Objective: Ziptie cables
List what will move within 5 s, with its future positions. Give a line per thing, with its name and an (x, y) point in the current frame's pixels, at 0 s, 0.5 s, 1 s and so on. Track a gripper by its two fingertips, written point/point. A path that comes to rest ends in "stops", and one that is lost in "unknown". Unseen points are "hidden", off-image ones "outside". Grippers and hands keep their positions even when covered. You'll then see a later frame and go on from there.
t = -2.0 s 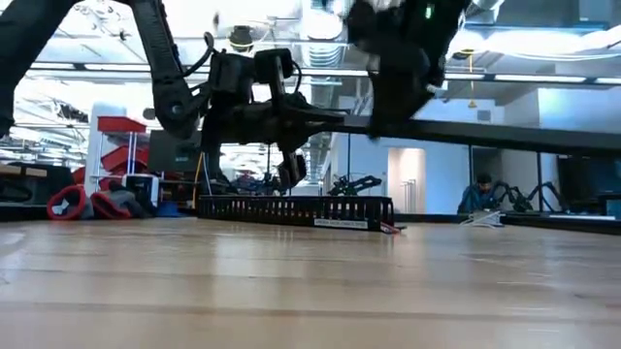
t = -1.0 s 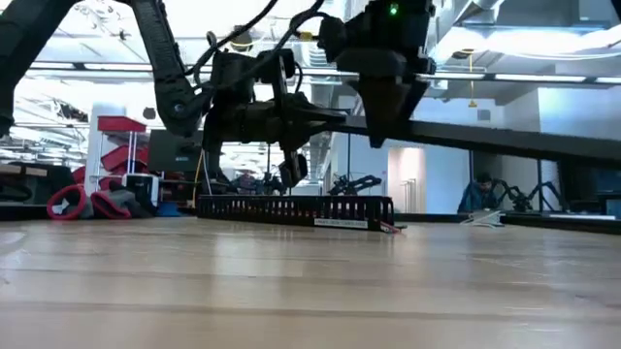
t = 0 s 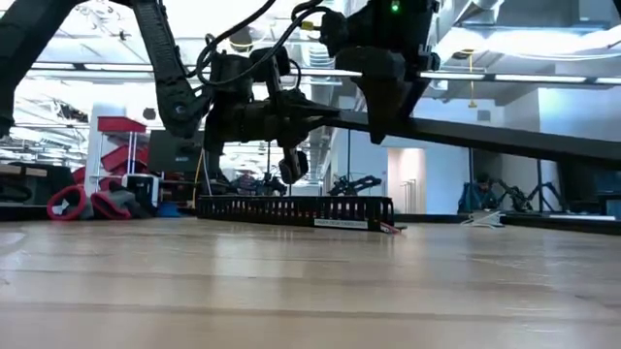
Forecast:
black slotted cable duct: (299, 211) (299, 211) (299, 211) (299, 211) (298, 211) (292, 212) (282, 212) (273, 212) (268, 211) stops
long black duct cover: (474, 135) (482, 128) (478, 133) (473, 139) (472, 141) (477, 140) (479, 144) (471, 165) (466, 190) (470, 201) (471, 194)
bundle of colored wires: (310, 219) (310, 219) (310, 219) (310, 219) (310, 219) (304, 220) (294, 221) (284, 221) (278, 221) stops
left gripper: (341, 112)/(337, 119) (326, 112)/(328, 125) (320, 147)/(306, 158) (316, 184)/(286, 190) (317, 189)/(288, 193) (316, 196)/(293, 199) (306, 200)/(287, 202) (297, 197)/(276, 201) (294, 192)/(271, 200) stops
right gripper: (376, 143)/(391, 134) (398, 143)/(413, 135) (391, 148)/(405, 143) (378, 153)/(392, 151) (376, 153)/(393, 153) (393, 160)/(410, 162) (402, 166)/(420, 170) (383, 183)/(407, 190) (371, 202)/(400, 212) (376, 208)/(406, 219) (377, 201)/(406, 215)

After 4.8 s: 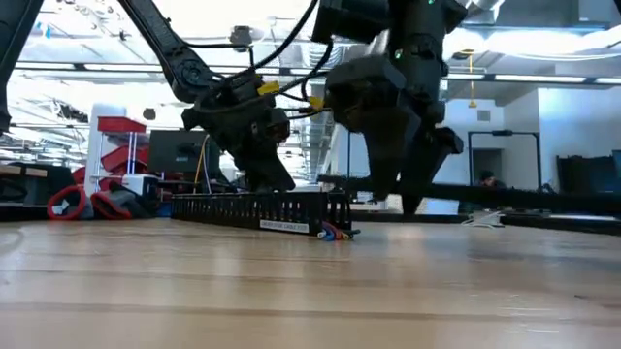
long black duct cover: (472, 193) (470, 196) (469, 200) (469, 203) (468, 202) (466, 201) (463, 199) (461, 194) (461, 198) (459, 207) (459, 210)
left gripper: (295, 187)/(269, 199) (295, 188)/(269, 199) (295, 188)/(269, 199) (295, 188)/(269, 199) (295, 189)/(269, 199) (296, 190)/(270, 199) (297, 191)/(271, 200) (298, 191)/(271, 200) (297, 191)/(270, 199) (296, 189)/(269, 198) (295, 168)/(250, 164)
right gripper: (379, 201)/(408, 214) (375, 202)/(403, 215) (371, 204)/(398, 217) (373, 209)/(400, 221) (370, 206)/(398, 220) (363, 204)/(392, 218) (356, 200)/(385, 216) (349, 192)/(377, 211) (346, 196)/(376, 215) (343, 207)/(376, 226) (344, 209)/(379, 228)

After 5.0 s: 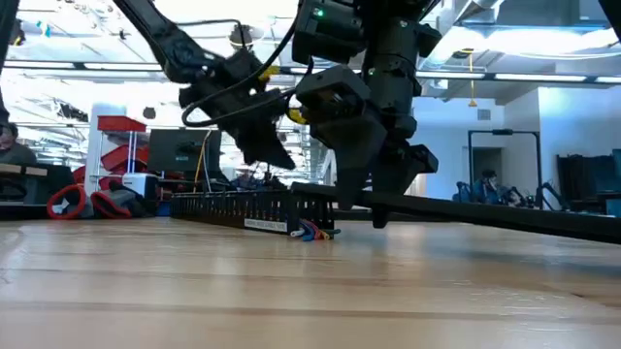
black slotted cable duct: (259, 210) (241, 210) (232, 210) (238, 210) (261, 208) (267, 212) stops
long black duct cover: (459, 210) (459, 212) (463, 214) (466, 204) (465, 185) (466, 171) (473, 165) (473, 167) (475, 169) stops
bundle of colored wires: (267, 221) (250, 221) (243, 221) (248, 219) (273, 215) (284, 224) stops
left gripper: (295, 168)/(250, 164) (234, 197)/(215, 197) (216, 186)/(202, 183) (192, 199)/(176, 200) (214, 197)/(193, 200) (220, 200)/(205, 201) (231, 182)/(214, 180) (243, 174)/(211, 173) (255, 162)/(205, 163) (258, 158)/(207, 160) (260, 155)/(210, 157)
right gripper: (344, 209)/(379, 228) (347, 211)/(382, 230) (362, 219)/(391, 234) (388, 215)/(410, 226) (380, 193)/(402, 206) (383, 183)/(404, 195) (409, 181)/(424, 193) (411, 184)/(423, 194) (413, 186)/(426, 194) (414, 187)/(429, 196) (427, 187)/(440, 195)

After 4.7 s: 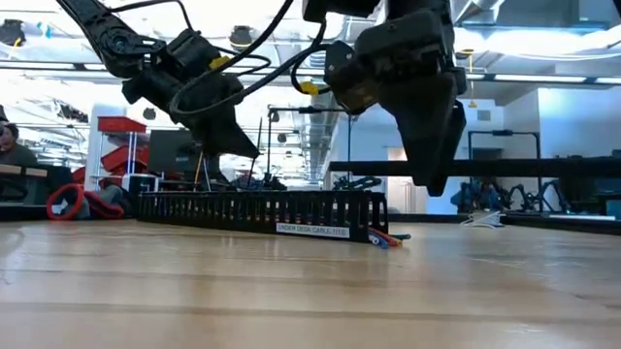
black slotted cable duct: (269, 212) (269, 212) (269, 212) (264, 212) (259, 212) (254, 212) (251, 212) (251, 212) (251, 212) (250, 212) (243, 211)
long black duct cover: (476, 168) (481, 169) (483, 200) (480, 200) (476, 201) (473, 202) (468, 199) (468, 207) (467, 207) (466, 207) (459, 206)
bundle of colored wires: (285, 224) (285, 224) (284, 225) (279, 225) (274, 224) (269, 224) (264, 224) (264, 224) (264, 224) (263, 224) (254, 224)
left gripper: (259, 156)/(209, 158) (261, 155)/(211, 157) (261, 156)/(211, 158) (260, 158)/(210, 158) (259, 160)/(209, 159) (258, 162)/(208, 159) (258, 162)/(207, 159) (257, 163)/(207, 159) (257, 163)/(207, 159) (257, 163)/(207, 159) (251, 168)/(203, 161)
right gripper: (420, 185)/(436, 196) (431, 188)/(442, 195) (439, 217)/(450, 224) (427, 216)/(441, 224) (416, 215)/(431, 224) (405, 213)/(422, 224) (389, 200)/(412, 216) (378, 199)/(406, 216) (378, 197)/(402, 211) (379, 194)/(392, 200) (368, 191)/(373, 189)

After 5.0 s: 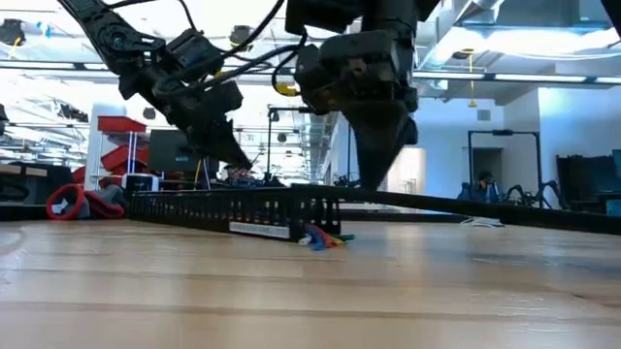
left gripper: (251, 168)/(203, 161) (215, 175)/(202, 169) (154, 185)/(148, 182) (161, 202)/(146, 202) (167, 202)/(152, 202) (173, 202)/(158, 202) (178, 202)/(163, 202) (178, 202)/(163, 202) (178, 202)/(164, 202) (181, 201)/(167, 201) (192, 200)/(179, 201)
right gripper: (368, 191)/(373, 189) (346, 188)/(351, 186) (336, 184)/(342, 184) (336, 184)/(342, 184) (334, 186)/(339, 185) (332, 187)/(337, 186) (334, 188)/(340, 187) (340, 189)/(346, 188) (343, 190)/(348, 188) (349, 178)/(353, 176) (361, 165)/(365, 165)

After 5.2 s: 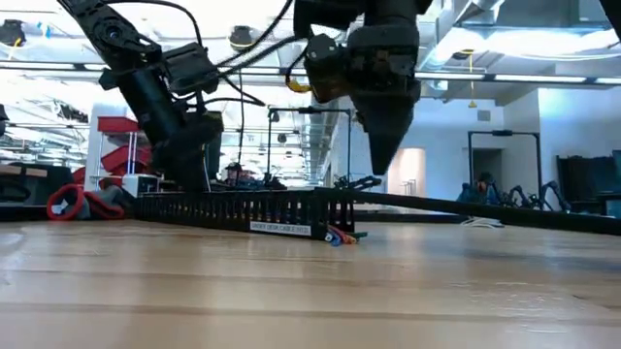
black slotted cable duct: (251, 212) (250, 212) (254, 212) (256, 212) (257, 212) (258, 212) (257, 212) (259, 212) (261, 212) (268, 212) (269, 212)
long black duct cover: (470, 208) (471, 208) (471, 208) (468, 204) (468, 203) (469, 203) (468, 203) (463, 197) stops
bundle of colored wires: (263, 223) (262, 223) (266, 223) (267, 223) (269, 223) (270, 223) (269, 223) (272, 223) (274, 223) (280, 223) (281, 223)
left gripper: (208, 199)/(194, 201) (209, 208)/(195, 208) (210, 210)/(195, 209) (208, 210)/(194, 209) (208, 210)/(193, 209) (209, 210)/(194, 209) (209, 210)/(194, 209) (209, 210)/(194, 209) (210, 210)/(195, 209) (217, 210)/(203, 209) (221, 208)/(207, 207)
right gripper: (376, 174)/(381, 174) (369, 192)/(374, 191) (362, 191)/(368, 191) (351, 189)/(356, 188) (339, 188)/(343, 187) (343, 186)/(347, 185) (336, 189)/(341, 188) (324, 188)/(329, 187) (315, 188)/(320, 187) (311, 175)/(316, 176) (343, 185)/(346, 184)

